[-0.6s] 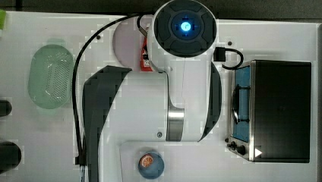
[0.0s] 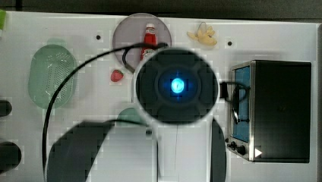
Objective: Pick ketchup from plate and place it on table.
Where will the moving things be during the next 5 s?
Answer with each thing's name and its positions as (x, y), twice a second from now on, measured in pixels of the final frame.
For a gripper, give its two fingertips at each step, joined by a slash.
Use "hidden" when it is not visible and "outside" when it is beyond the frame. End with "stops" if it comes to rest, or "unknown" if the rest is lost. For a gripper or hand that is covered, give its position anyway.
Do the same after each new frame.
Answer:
gripper: (177, 110)/(148, 87) (174, 88)/(150, 76) (167, 87)/(144, 82) (160, 66)/(137, 64) (161, 62)/(140, 61) (161, 59)/(141, 58) (158, 57)/(141, 57) (157, 56)/(143, 55) (161, 56)/(144, 55) (170, 53)/(151, 49) (186, 76)/(166, 69)

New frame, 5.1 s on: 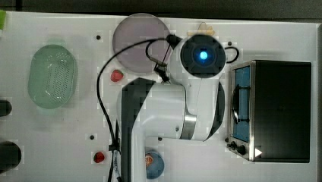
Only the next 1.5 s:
gripper: (186, 83)/(167, 76) (178, 108)/(163, 102) (176, 112)/(161, 106) (180, 109)/(160, 100)

